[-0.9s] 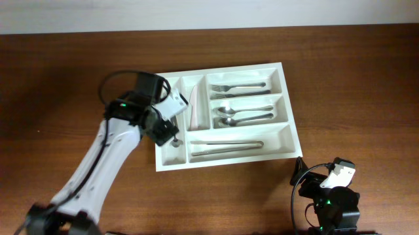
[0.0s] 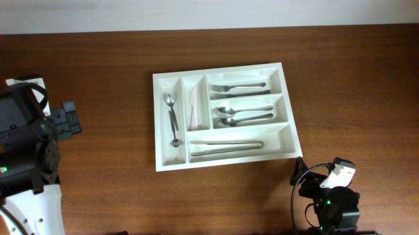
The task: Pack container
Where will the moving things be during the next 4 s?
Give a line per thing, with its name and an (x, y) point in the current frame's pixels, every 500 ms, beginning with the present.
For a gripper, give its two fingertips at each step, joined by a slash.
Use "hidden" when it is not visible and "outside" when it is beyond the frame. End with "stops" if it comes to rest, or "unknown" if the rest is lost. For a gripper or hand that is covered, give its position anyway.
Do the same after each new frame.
robot's left gripper: (18, 121)/(64, 111) (20, 124)/(66, 113) (23, 122)/(70, 111) (63, 132)/(106, 126) (91, 147)/(128, 145) (95, 153)/(132, 151) stops

